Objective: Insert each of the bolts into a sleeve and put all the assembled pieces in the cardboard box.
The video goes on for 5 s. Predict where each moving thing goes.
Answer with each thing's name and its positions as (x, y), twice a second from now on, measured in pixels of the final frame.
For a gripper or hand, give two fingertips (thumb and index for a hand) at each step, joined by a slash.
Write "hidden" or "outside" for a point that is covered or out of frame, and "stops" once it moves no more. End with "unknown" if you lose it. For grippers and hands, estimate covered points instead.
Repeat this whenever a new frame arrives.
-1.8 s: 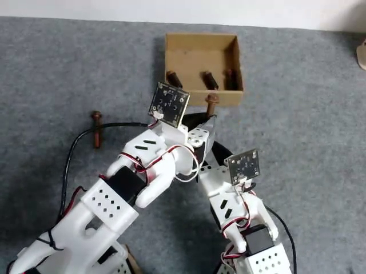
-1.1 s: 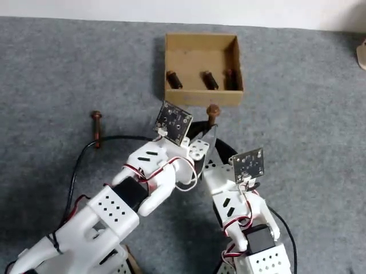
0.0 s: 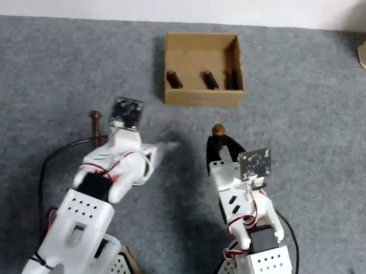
copper-colored bolt: (217, 138) (217, 149) (219, 129) (222, 100) (227, 71) (227, 66) (215, 76) (201, 83) stops
black sleeve: (217, 142) (217, 152) (219, 132) hidden hidden hidden hidden (203, 84) stops
left gripper: (139, 132)/(176, 144) (126, 139)/(149, 141) (127, 142)/(154, 143) (125, 142)/(150, 143) stops
right gripper: (211, 138)/(224, 135) (211, 151)/(224, 148) (213, 133)/(225, 131) (215, 105)/(227, 103) (222, 77)/(233, 75) (221, 71)/(233, 70) (219, 74)/(234, 73) (227, 74)/(244, 77) (242, 90)/(257, 97) (249, 128)/(267, 132) (244, 163)/(274, 171)
human hand: outside outside outside outside (349, 269)/(315, 264) (330, 260)/(303, 253) (311, 251)/(292, 243) outside outside outside outside

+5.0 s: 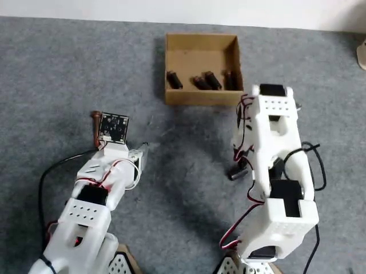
black sleeve: (237, 172) (237, 172) (237, 172) (235, 170) (234, 169) hidden hidden hidden hidden hidden (222, 153)
left gripper: (126, 143)/(148, 143) (126, 143)/(148, 143) (126, 143)/(148, 143) (126, 143)/(148, 143) (123, 143)/(146, 145) (94, 131)/(119, 130) (84, 122)/(107, 121) (83, 119)/(104, 117) (88, 120)/(107, 118) (93, 122)/(109, 118) (92, 126)/(104, 124)
right gripper: (244, 163)/(274, 171) (237, 165)/(264, 176) (233, 166)/(258, 179) (230, 166)/(247, 179) (228, 165)/(239, 175) (221, 170)/(230, 180) (219, 171)/(228, 181) (219, 169)/(228, 178) (220, 163)/(229, 171) (221, 158)/(230, 164) (218, 152)/(227, 159)

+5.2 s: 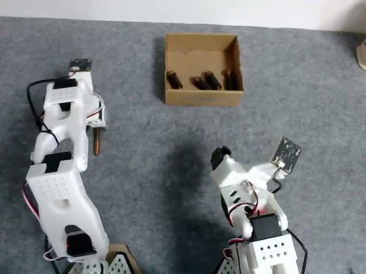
copper-colored bolt: (97, 136) (101, 137) (95, 139) hidden hidden hidden (190, 107) (194, 111) (200, 117) stops
black sleeve: (222, 153) (222, 155) (222, 156) (213, 155) (203, 153) (202, 148) (203, 143) stops
left gripper: (92, 127)/(101, 126) (97, 130)/(106, 129) (91, 131)/(98, 129) (106, 128)/(113, 127) (121, 125)/(129, 125) (151, 115)/(159, 115) (186, 102)/(194, 102) (197, 104)/(205, 104) (201, 110)/(210, 109) (201, 111)/(209, 111) (200, 112)/(209, 112)
right gripper: (217, 150)/(226, 156) (217, 152)/(226, 159) (217, 154)/(226, 160) (207, 153)/(217, 155) (198, 151)/(209, 150) (197, 146)/(208, 145) (199, 140)/(209, 139) stops

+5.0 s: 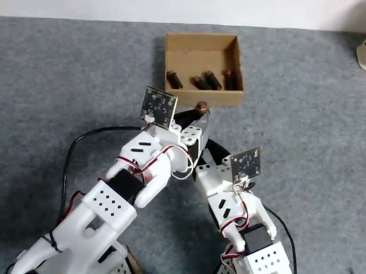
copper-colored bolt: (200, 120) (207, 137) (213, 146) (219, 151) (223, 124) (222, 86) (224, 67) hidden (220, 80) stops
black sleeve: (203, 145) (208, 147) (213, 150) (219, 154) (225, 144) hidden hidden hidden (221, 82) stops
left gripper: (200, 112)/(209, 112) (194, 124)/(213, 132) (166, 137)/(185, 144) (122, 150)/(134, 151) (112, 152)/(123, 152) (108, 150)/(120, 148) (108, 149)/(121, 147) (108, 149)/(121, 147) (108, 150)/(121, 148) (106, 149)/(119, 147) (99, 144)/(113, 141)
right gripper: (198, 142)/(209, 140) (204, 145)/(215, 141) (208, 147)/(221, 144) (212, 151)/(225, 149) (216, 126)/(230, 124) (216, 91)/(229, 89) (219, 74)/(231, 72) (220, 76)/(232, 74) (228, 71)/(244, 72) (244, 77)/(262, 79) (267, 87)/(283, 90)

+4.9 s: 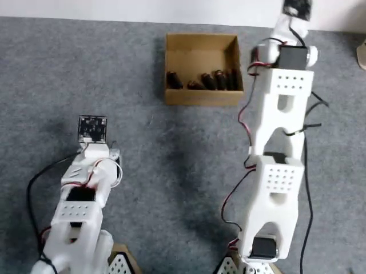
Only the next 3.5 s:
left gripper: (100, 144)/(114, 142) (94, 143)/(111, 140) (94, 155)/(108, 155) (81, 167)/(94, 166) (84, 177)/(96, 176) (96, 184)/(108, 185) (101, 190)/(112, 191) (101, 190)/(112, 191)
right gripper: (260, 81)/(276, 84) (296, 110)/(312, 114) (290, 135)/(304, 139) (281, 147)/(295, 151) (271, 170)/(284, 174) (262, 178)/(274, 181) (256, 182)/(267, 184) (255, 186)/(265, 188)

